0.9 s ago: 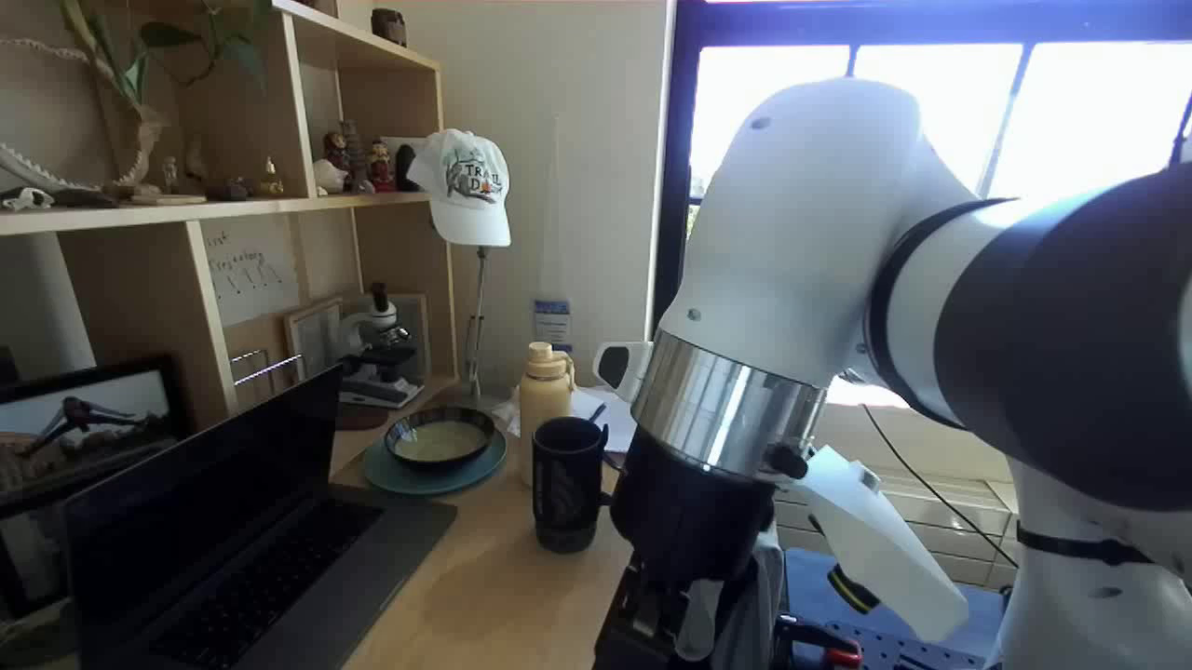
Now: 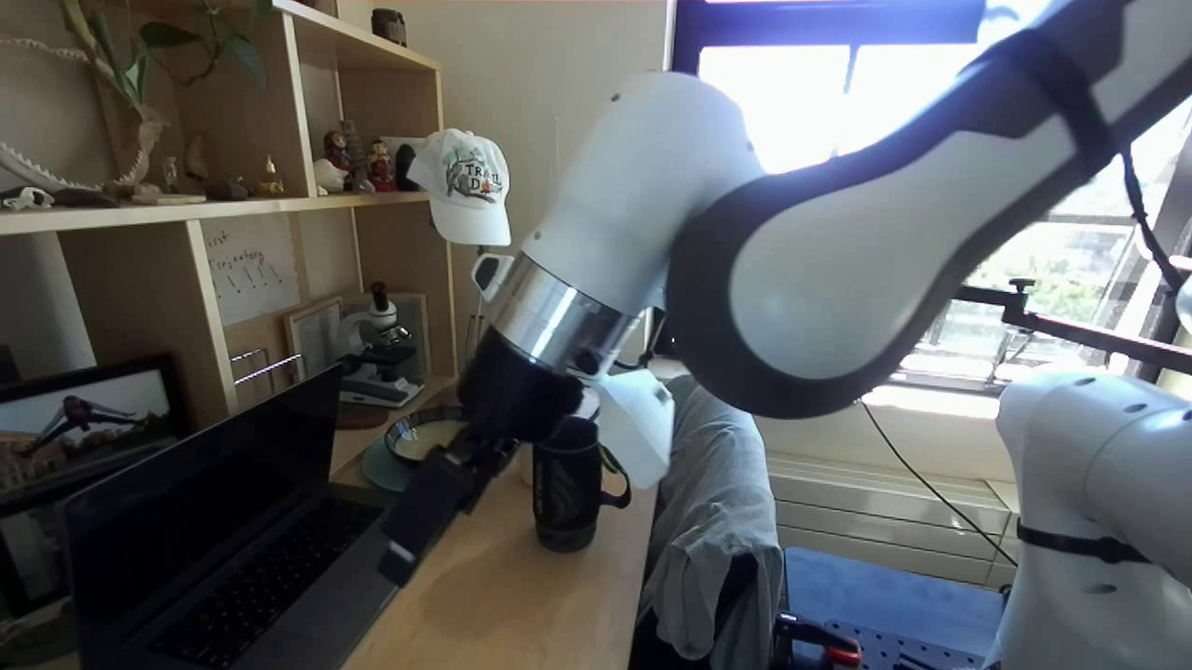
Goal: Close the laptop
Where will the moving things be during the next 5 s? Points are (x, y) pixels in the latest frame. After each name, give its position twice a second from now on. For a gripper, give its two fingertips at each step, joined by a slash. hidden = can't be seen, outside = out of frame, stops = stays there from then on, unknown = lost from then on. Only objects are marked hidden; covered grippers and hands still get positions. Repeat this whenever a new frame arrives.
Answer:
gripper: (459, 511)/(400, 576) (338, 431)/(261, 472) (308, 424)/(226, 462) (276, 418)/(195, 459) (191, 403)/(108, 446) (155, 427)/(73, 474) (150, 441)/(68, 488) (149, 448)/(67, 495) (144, 448)/(61, 495) (143, 463)/(60, 511) (160, 469)/(73, 510)

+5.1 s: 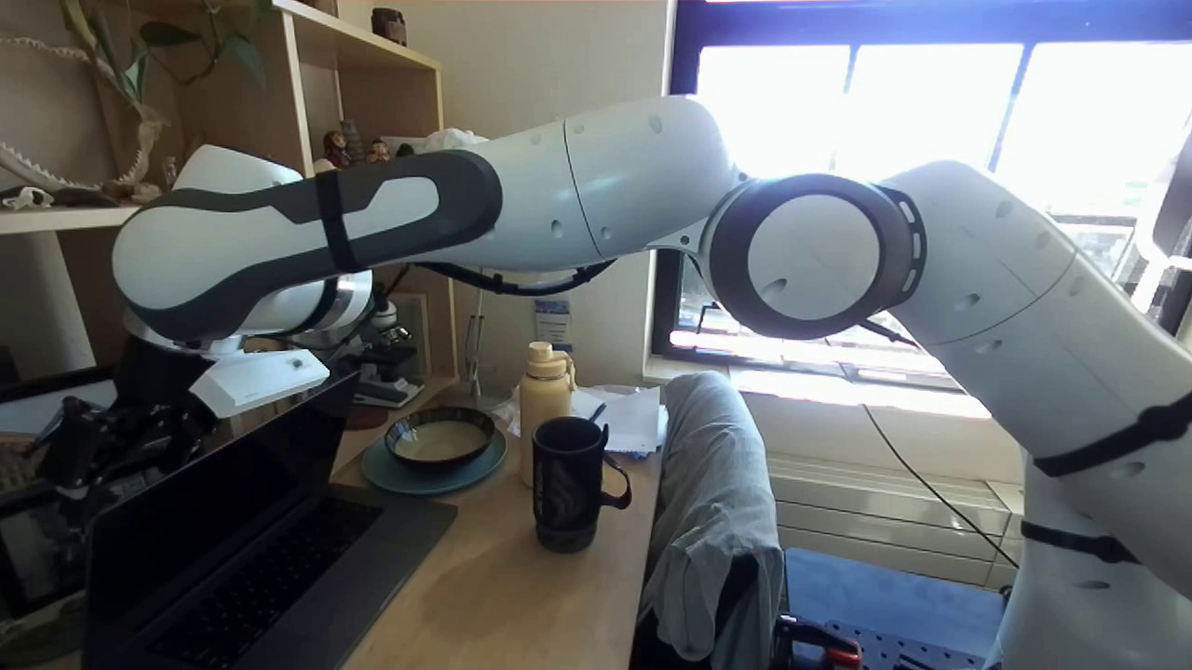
dark gray laptop: (251, 549) (262, 553) (273, 564) (283, 576) (285, 583) (285, 588) stops
gripper: (164, 474)/(76, 513) (166, 512)/(74, 557) (194, 560)/(100, 611) (226, 584)/(139, 639) (254, 603)/(172, 659) (263, 623)/outside (265, 644)/outside (278, 655)/outside (245, 603)/(158, 661) (202, 478)/(102, 526) (199, 381)/(99, 425)

